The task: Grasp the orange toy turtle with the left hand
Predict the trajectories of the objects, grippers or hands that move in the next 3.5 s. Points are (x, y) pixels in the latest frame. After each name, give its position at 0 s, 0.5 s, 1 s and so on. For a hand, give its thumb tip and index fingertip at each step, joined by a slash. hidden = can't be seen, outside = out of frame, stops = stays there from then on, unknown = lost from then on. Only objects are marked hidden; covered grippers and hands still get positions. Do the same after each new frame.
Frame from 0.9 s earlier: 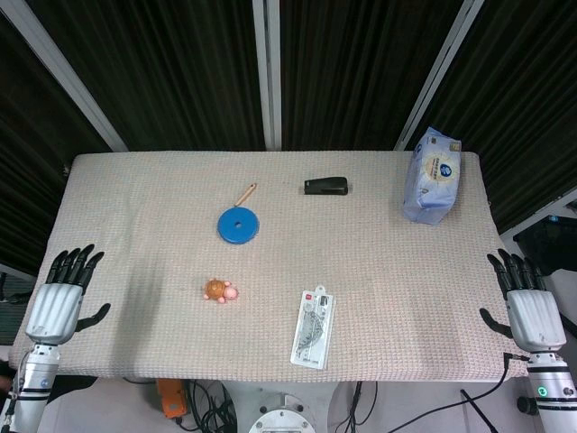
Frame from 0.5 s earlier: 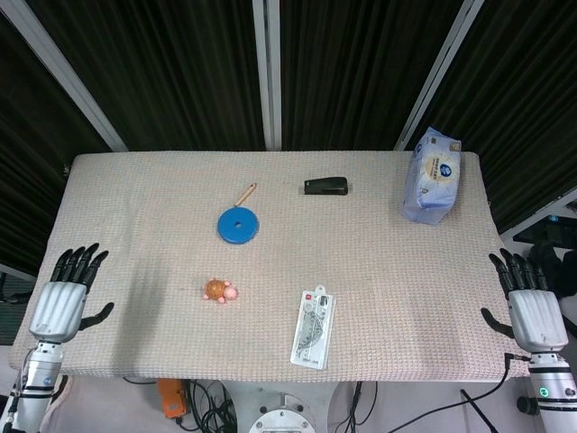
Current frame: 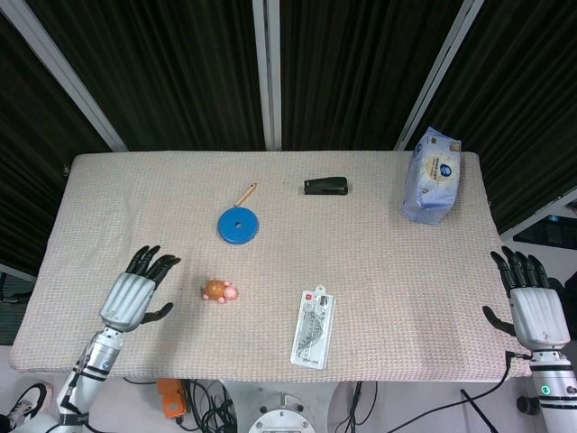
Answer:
left hand: (171, 304)/(179, 260) (206, 304)/(215, 273) (211, 303)/(221, 277) (215, 300)/(217, 286) (216, 298)/(216, 287) (214, 300)/(221, 279) (212, 297)/(213, 286) (211, 297)/(212, 286)
right hand: (484, 308)/(492, 253) (491, 308)/(499, 253) (493, 305)/(499, 253) stops

